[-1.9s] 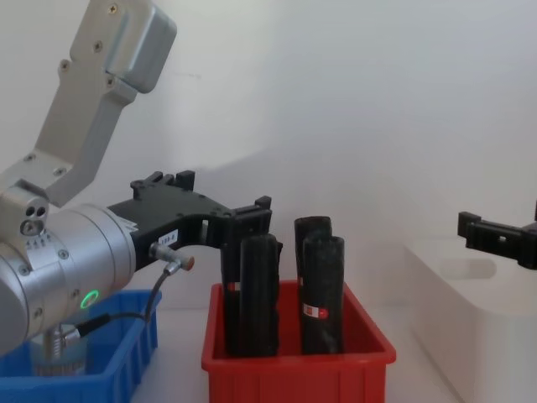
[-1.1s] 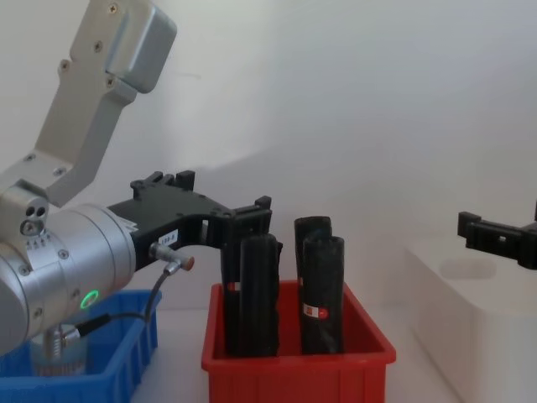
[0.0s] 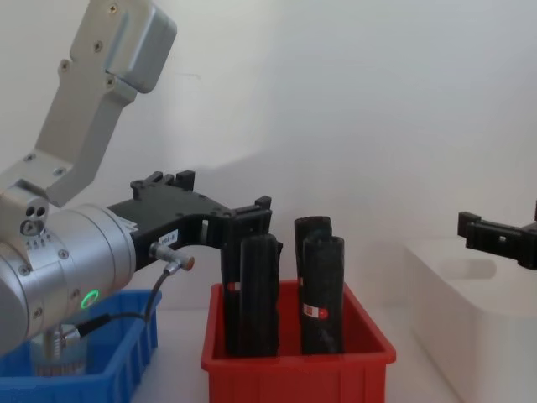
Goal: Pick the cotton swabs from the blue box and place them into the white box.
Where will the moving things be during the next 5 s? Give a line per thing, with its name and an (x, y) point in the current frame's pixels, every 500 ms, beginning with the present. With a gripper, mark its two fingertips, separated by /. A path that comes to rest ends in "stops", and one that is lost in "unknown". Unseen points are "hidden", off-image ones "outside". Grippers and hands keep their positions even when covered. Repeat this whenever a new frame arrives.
black garbage bag roll: (323, 309) (323, 309) (323, 309) (323, 309) (323, 309) (321, 297) (318, 282) (314, 267) (349, 211) (424, 179) hidden
right gripper: (464, 224)/(535, 212) (451, 222)/(527, 209) (382, 236)/(446, 222) (312, 264)/(375, 248) (286, 276)/(344, 259) (282, 265)/(333, 250) (282, 249)/(329, 237) (283, 232)/(324, 223) (317, 173)/(357, 165) (391, 139)/(432, 133) (480, 133)/(501, 128)

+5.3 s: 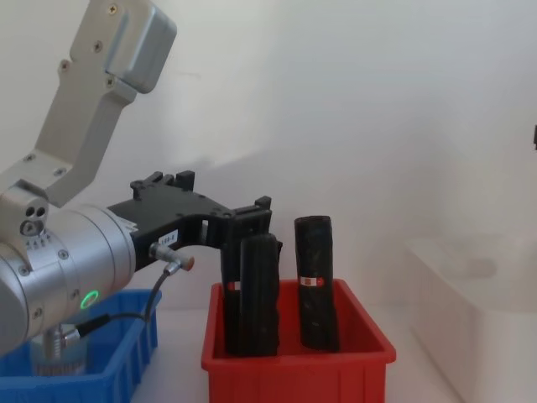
left gripper: (187, 178)/(264, 204) (187, 178)/(264, 204) (184, 178)/(260, 204) (156, 183)/(229, 209) (85, 210)/(156, 235) (38, 245)/(108, 269) (29, 274)/(97, 299) (27, 297)/(94, 322) (29, 309)/(93, 332) (32, 318)/(92, 340) (35, 326)/(92, 347)

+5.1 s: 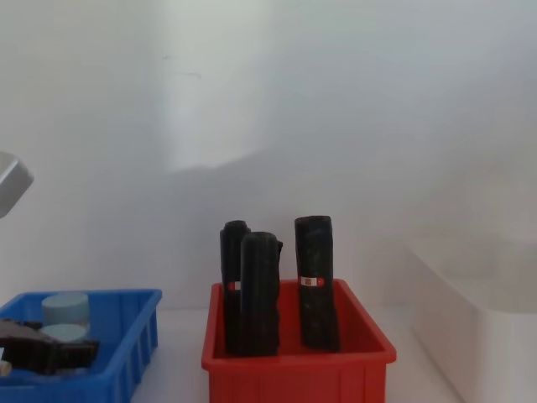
cotton swab jar with blue lid: (60, 367) (68, 355) (75, 342) (95, 282) (128, 182) (176, 71) (206, 36) (237, 0) (235, 0) (246, 1) (277, 23)
left gripper: (35, 328)/(91, 348) (43, 318)/(95, 337) (50, 308)/(99, 325) (66, 247)/(115, 262) (92, 145)/(143, 156) (132, 36)/(185, 41) (162, 18)/(216, 21) (193, 0)/(248, 0) (191, 0)/(246, 0) (202, 0)/(256, 0) (236, 3)/(287, 0)
right gripper: outside outside outside outside outside (528, 159)/(534, 143) (486, 154)/(518, 138) (443, 149)/(503, 133) (420, 163)/(477, 139) (397, 157)/(451, 127) (360, 157)/(408, 118)

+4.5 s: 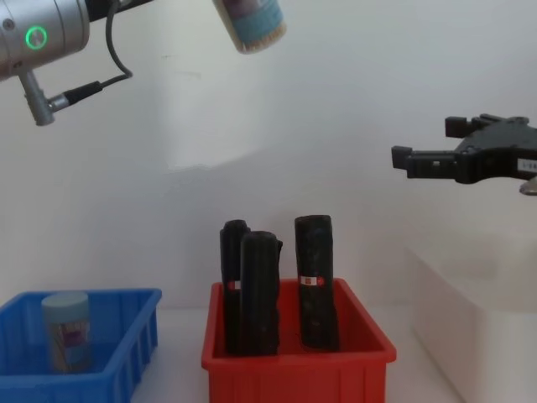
cotton swab jar with blue lid: (246, 1) (277, 23) (308, 45) (314, 54) (316, 62) (318, 73) (319, 79) (321, 79) (321, 76) (323, 73) (341, 70)
left gripper: (202, 0)/(256, 0) (236, 3)/(287, 0) (270, 6)/(319, 0) (276, 14)/(325, 8) (279, 24)/(327, 21) (282, 35)/(330, 34) (283, 41)/(331, 41) (284, 42)/(331, 42) (284, 41)/(331, 41) (274, 42)/(336, 42) (263, 44)/(341, 44)
right gripper: (397, 157)/(451, 127) (360, 157)/(408, 118) (323, 158)/(365, 110) (305, 165)/(343, 118) (292, 152)/(333, 102) (285, 137)/(328, 87) (285, 125)/(328, 78) (286, 119)/(327, 78) (287, 116)/(326, 80) (289, 114)/(328, 78) (306, 111)/(345, 75)

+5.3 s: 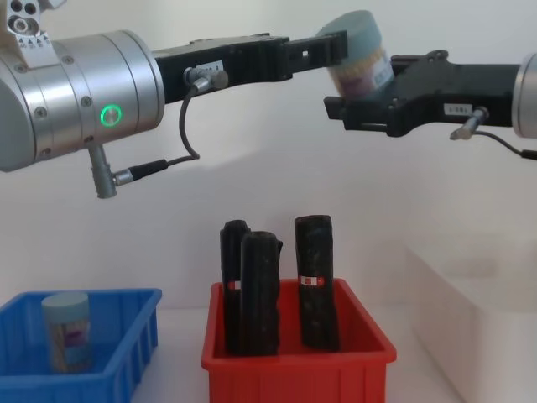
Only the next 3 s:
cotton swab jar with blue lid: (363, 69) (429, 87) (494, 106) (514, 181) (503, 294) hidden hidden
right gripper: (329, 107)/(368, 74) (395, 121)/(434, 93) (462, 135)/(500, 112) (481, 169)/(522, 151) (468, 217)/(514, 203) (456, 227)/(508, 212) (452, 232)/(504, 217)

